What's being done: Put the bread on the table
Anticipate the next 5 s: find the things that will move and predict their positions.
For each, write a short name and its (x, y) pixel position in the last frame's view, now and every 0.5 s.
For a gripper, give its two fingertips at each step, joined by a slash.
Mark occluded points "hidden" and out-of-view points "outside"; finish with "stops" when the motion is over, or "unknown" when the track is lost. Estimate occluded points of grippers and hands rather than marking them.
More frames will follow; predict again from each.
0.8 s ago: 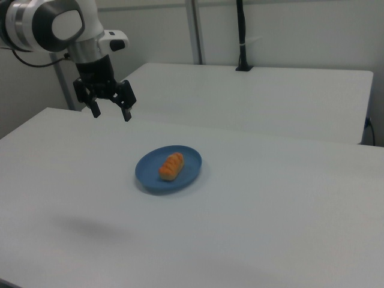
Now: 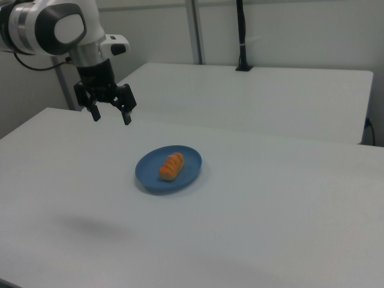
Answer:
golden bread roll: (172, 166) (172, 166) (172, 166) (172, 166) (172, 166) (172, 166) (172, 166) (181, 157) (191, 148) (202, 141) (237, 201)
gripper: (128, 122)/(99, 119) (137, 131)/(110, 128) (167, 128)/(141, 126) (181, 147)/(158, 144) (183, 161)/(161, 158) (182, 167)/(161, 165) (176, 169)/(166, 167) (173, 158)/(165, 157) (178, 127)/(169, 126) (209, 142)/(198, 141) (251, 202)/(236, 201)

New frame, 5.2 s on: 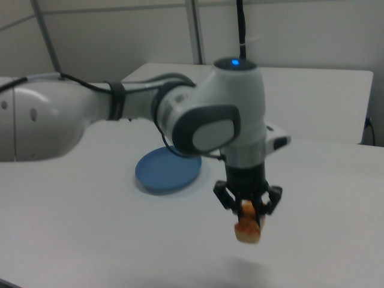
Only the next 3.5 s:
golden bread roll: (250, 221) (264, 252) (272, 269) stops
gripper: (259, 224)/(243, 222) (280, 262)/(265, 259) (282, 276)/(265, 273) (295, 270)/(257, 262) (273, 211)/(240, 197) (206, 145)/(184, 129) (139, 120)/(117, 109) (116, 119)/(90, 112)

